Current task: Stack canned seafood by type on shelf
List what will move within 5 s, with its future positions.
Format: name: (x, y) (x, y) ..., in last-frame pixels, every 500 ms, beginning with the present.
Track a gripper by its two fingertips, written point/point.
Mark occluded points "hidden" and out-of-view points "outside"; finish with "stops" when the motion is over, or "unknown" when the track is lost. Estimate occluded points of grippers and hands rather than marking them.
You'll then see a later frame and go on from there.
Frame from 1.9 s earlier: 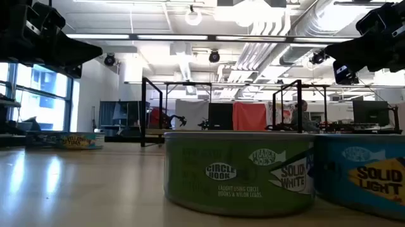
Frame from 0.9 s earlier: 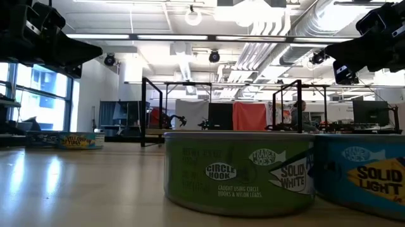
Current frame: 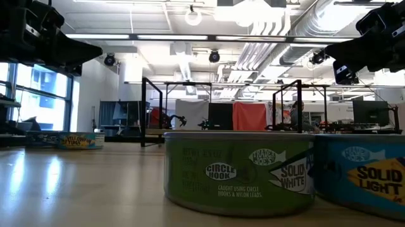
robot's right gripper: (326, 51)/(326, 51) (310, 57)/(310, 57) (308, 34)/(308, 34) (304, 66)/(304, 71) (312, 120)/(311, 115) (320, 144)/(319, 140) (336, 137)/(335, 137) (328, 132)/(330, 125) (324, 142)/(319, 138) (320, 133)/(317, 127) (330, 145)/(329, 144)

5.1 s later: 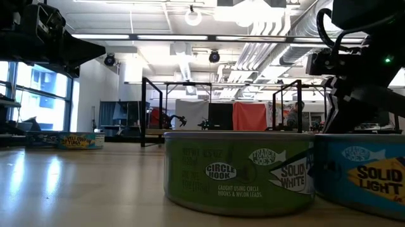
teal yellowfin tuna can: hidden (292, 124) (296, 128) (301, 132) hidden hidden hidden (271, 120) (262, 123) (256, 126) (262, 126)
robot's right gripper: (327, 142)/(326, 142) (294, 110)/(294, 110) (298, 113)/(298, 113) (310, 125)/(309, 125) (316, 142)/(309, 136) (308, 152)/(308, 151) (295, 133)/(295, 133) (275, 112)/(275, 112) (250, 113)/(250, 113) (257, 121)/(257, 121) (262, 122)/(262, 122)

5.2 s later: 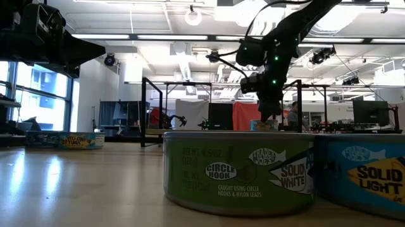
green tuna can: hidden hidden hidden hidden hidden hidden hidden hidden (242, 134) (232, 121) (218, 105)
robot's left gripper: (104, 51)/(104, 51) (104, 51)/(104, 51) (104, 51)/(104, 51) (106, 49)/(106, 49) (123, 61)/(123, 61) (134, 77)/(134, 77) (138, 76)/(138, 76) stops
robot's right gripper: (263, 122)/(263, 121) (259, 120)/(260, 114) (217, 97)/(219, 96) (232, 75)/(231, 75) (304, 71)/(303, 71) (323, 109)/(322, 106) (256, 126)/(250, 117) (247, 150)/(245, 146) (253, 135)/(253, 135) (224, 103)/(224, 103) (213, 98)/(214, 98)

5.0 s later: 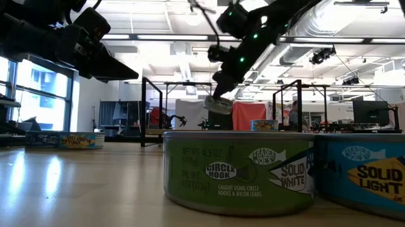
green tuna can: (218, 105) (219, 122) stops
teal yellowfin tuna can: (82, 141) (82, 141) (82, 141) (82, 141) (82, 141) (82, 141) (82, 141) (82, 141) (82, 141) (83, 141) (91, 141)
robot's left gripper: (138, 76)/(138, 76) (138, 76)/(138, 76) (138, 76)/(138, 76) (136, 79)/(135, 79) (132, 77)/(132, 77) (119, 67)/(119, 67) (70, 97)/(70, 97) (50, 107)/(50, 107) (51, 120)/(57, 123) (49, 135)/(53, 139) (50, 132)/(50, 132)
robot's right gripper: (213, 98)/(214, 98) (212, 118)/(212, 118) (212, 119)/(214, 117) (181, 105)/(184, 105) (148, 24)/(150, 29) (171, 15)/(173, 18) (158, 51)/(160, 54) (176, 47)/(178, 49) (183, 50)/(185, 51) (183, 52)/(185, 53) (189, 32)/(190, 33)

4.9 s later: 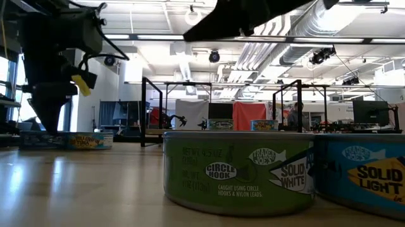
dark blue albacore tuna can: (45, 140) (46, 136) (104, 134) (121, 125) (113, 147) (121, 147) (129, 146) (142, 131) (158, 109) (175, 83) (185, 77)
robot's left gripper: (51, 134)/(51, 134) (48, 124)/(48, 124) (93, 116)/(93, 116) (123, 93)/(123, 93) (131, 93)/(131, 93) (83, 110)/(82, 110) (117, 145)/(105, 153) (140, 115)/(140, 115) (156, 90)/(156, 90) (138, 97)/(138, 97) (102, 91)/(102, 91)
robot's right gripper: (185, 38)/(187, 39) (214, 41)/(213, 42) (193, 25)/(192, 28) (155, 82)/(154, 78) (161, 101)/(159, 95) (164, 81)/(166, 86) (162, 70)/(163, 77) (176, 100)/(167, 88) (166, 124)/(164, 105) (175, 110)/(175, 103) (183, 93)/(185, 88)

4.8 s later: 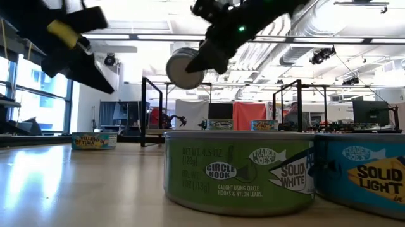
dark blue albacore tuna can: (186, 68) (184, 91) (181, 115) (180, 119) (179, 123) stops
robot's left gripper: (112, 91)/(112, 91) (97, 95)/(97, 95) (82, 92)/(82, 92) (85, 88)/(85, 88) (86, 88)/(86, 88) (88, 87)/(88, 87) stops
robot's right gripper: (188, 70)/(191, 66) (181, 108)/(183, 103) (180, 121)/(183, 115) (175, 125)/(180, 118) (174, 118)/(179, 113) (178, 118)/(178, 117) (168, 102)/(169, 102) (178, 112)/(179, 112) (178, 119)/(178, 119) (181, 115)/(181, 115) (189, 119)/(189, 119)

